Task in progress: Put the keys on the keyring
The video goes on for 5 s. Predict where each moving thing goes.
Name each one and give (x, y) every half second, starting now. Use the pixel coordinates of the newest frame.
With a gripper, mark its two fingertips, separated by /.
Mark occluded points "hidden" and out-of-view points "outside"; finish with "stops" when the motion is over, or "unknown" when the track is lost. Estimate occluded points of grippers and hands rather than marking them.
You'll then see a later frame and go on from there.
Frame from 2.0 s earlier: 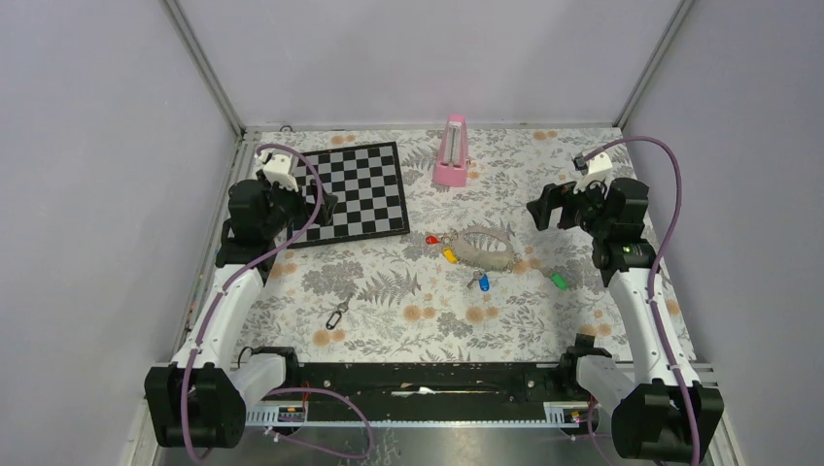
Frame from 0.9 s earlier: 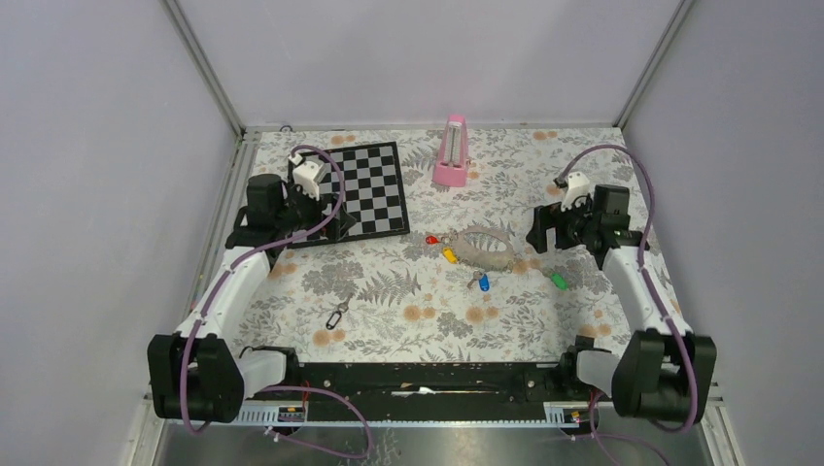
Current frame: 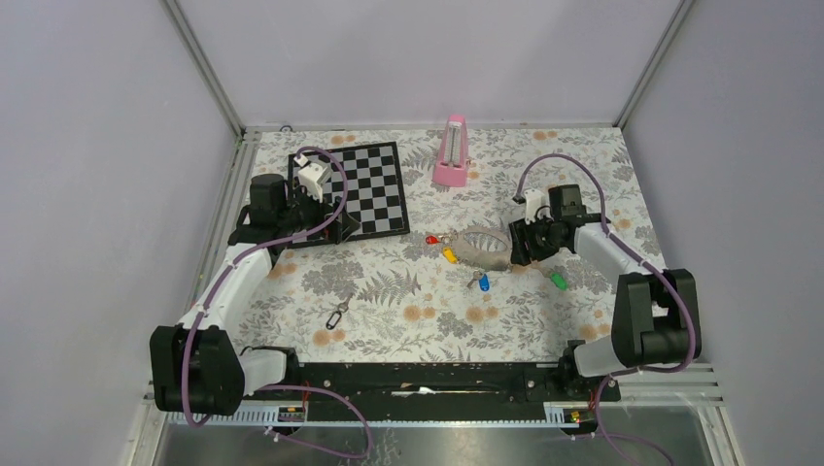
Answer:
large metal keyring with tagged keys: (482, 248) (482, 248) (482, 248) (481, 246) (482, 236) (482, 227) (461, 230) (452, 238) (453, 242) (453, 246) (462, 251)
robot's left gripper: (333, 209)/(359, 224) (333, 209)/(359, 224) (334, 210)/(360, 225) (335, 210)/(361, 226) (359, 216)/(381, 236) (415, 187)/(425, 209) (449, 203)/(451, 227) (453, 203)/(454, 223) (454, 205)/(455, 221) (456, 211)/(456, 224) (456, 218)/(456, 227)
robot's right gripper: (512, 261)/(527, 254) (517, 260)/(525, 256) (518, 259)/(524, 256) (519, 259)/(520, 258) (510, 226)/(510, 226) (485, 201)/(485, 201) (466, 208)/(466, 208) (462, 216)/(462, 216) (460, 220)/(460, 220) stops

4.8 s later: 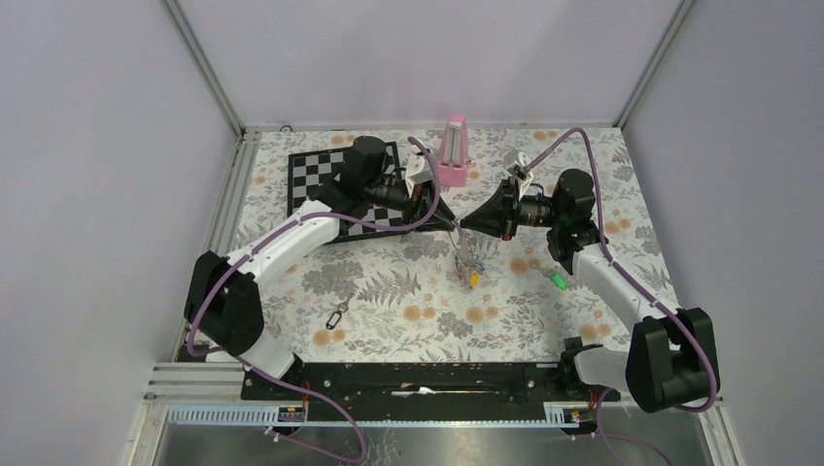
large metal keyring with tagged keys: (463, 251) (460, 251) (452, 250) (449, 251) (451, 252) (453, 253) (449, 246) (446, 233) (447, 233) (447, 237) (447, 242)
robot's left gripper: (456, 218)/(455, 227) (459, 220)/(458, 226) (458, 226)/(458, 226) (449, 227)/(449, 227) (455, 232)/(455, 232) (455, 232)/(455, 233) (450, 216)/(451, 232) (440, 194)/(439, 205) (445, 199)/(444, 205) (448, 204)/(448, 206) (453, 206)/(453, 206)
robot's right gripper: (460, 222)/(460, 222) (460, 223)/(460, 223) (460, 225)/(460, 223) (462, 227)/(465, 213) (457, 234)/(458, 219) (457, 232)/(457, 228) (454, 224)/(454, 224) (450, 203)/(450, 203) (450, 201)/(450, 201) (451, 202)/(451, 202) (451, 215)/(453, 204)

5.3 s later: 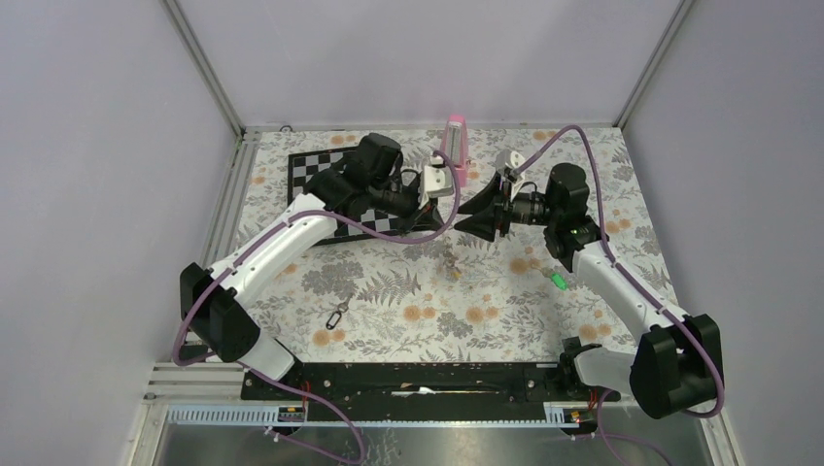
robot's right gripper: (454, 225)/(456, 210) (451, 240)/(452, 225) (448, 238)/(448, 232) (446, 236)/(446, 236) (445, 221)/(445, 221) (448, 220)/(448, 220) (448, 219)/(448, 219) (448, 220)/(448, 220) (448, 220)/(448, 220) (451, 231)/(453, 216) (451, 240)/(452, 228)

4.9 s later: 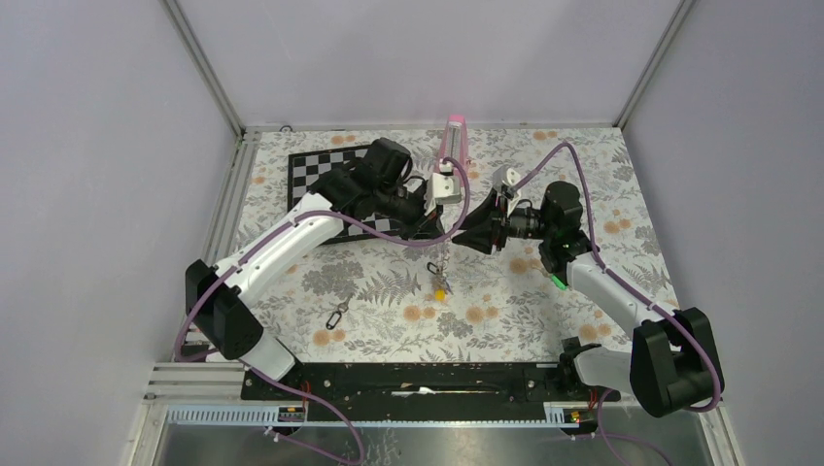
large metal keyring with tagged keys: (442, 260) (447, 259) (445, 255) (443, 255) (443, 254) (447, 257) (441, 261) (435, 265) (432, 270) stops
robot's left gripper: (445, 238)/(445, 238) (447, 239)/(447, 239) (433, 223)/(434, 237) (443, 217)/(443, 228) (446, 222)/(446, 229) (448, 230)/(448, 231) (443, 241)/(443, 241) (435, 243)/(435, 243) (432, 251)/(432, 251) stops
robot's right gripper: (451, 239)/(453, 226) (447, 240)/(447, 239) (448, 228)/(448, 228) (448, 225)/(448, 225) (448, 226)/(448, 226) (448, 227)/(448, 227) (454, 240)/(457, 222) (477, 232)/(487, 214) (525, 264)/(540, 251) (550, 274)/(559, 265) (552, 276)/(558, 268)

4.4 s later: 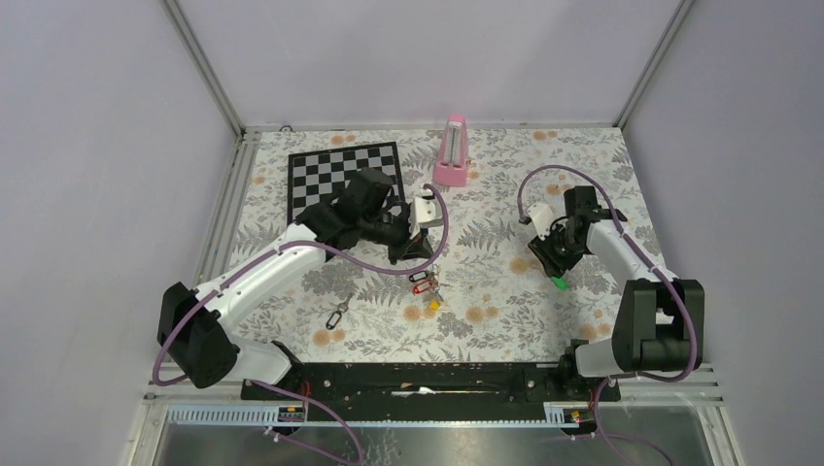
large metal keyring with tagged keys: (431, 273) (431, 274) (431, 275) (431, 275) (433, 275) (437, 271) (448, 258) (454, 262) stops
key with green tag: (555, 277) (556, 278) (557, 279) (558, 279) (555, 278) (530, 243) hidden hidden (458, 251) stops
robot's left gripper: (433, 255)/(433, 255) (433, 257)/(433, 257) (434, 257)/(434, 257) (434, 257)/(434, 258) (434, 258)/(434, 258) (440, 249)/(440, 249) (449, 239)/(449, 239) stops
robot's right gripper: (549, 274)/(558, 264) (553, 275)/(559, 268) (552, 278)/(555, 274) (553, 276)/(554, 274) (552, 273)/(552, 273) (525, 239)/(525, 239) (479, 226)/(479, 226) (463, 241)/(463, 241) stops

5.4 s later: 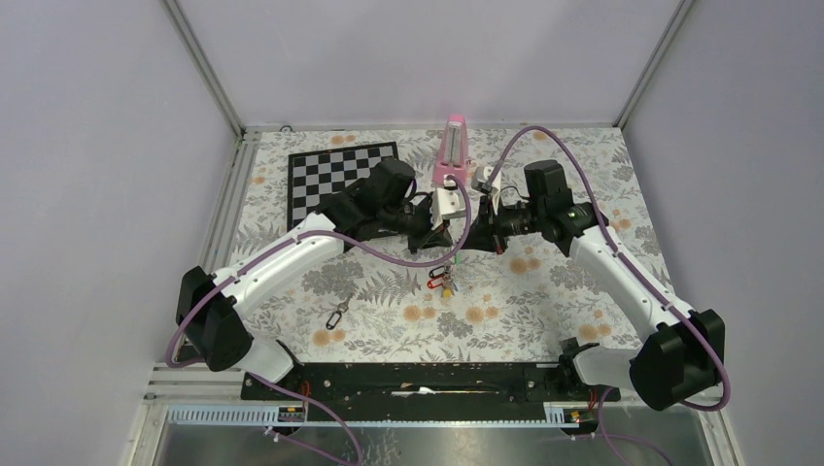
large metal keyring with tagged keys: (449, 265) (448, 267) (450, 270) (456, 273) stops
key with green tag: (456, 256) (457, 259) (464, 261) (469, 259) (470, 259) (471, 260) stops
robot's left gripper: (452, 243)/(452, 244) (451, 245)/(451, 245) (455, 247)/(455, 247) (458, 249)/(458, 249) (460, 248)/(460, 248) (458, 242)/(458, 247) (461, 228)/(461, 249) (467, 238)/(466, 252) (468, 245)/(467, 253) stops
robot's right gripper: (457, 245)/(457, 245) (458, 248)/(458, 248) (460, 256)/(461, 246) (462, 251)/(462, 245) (461, 250)/(461, 247) (463, 248)/(463, 248) (472, 253)/(472, 253) stops

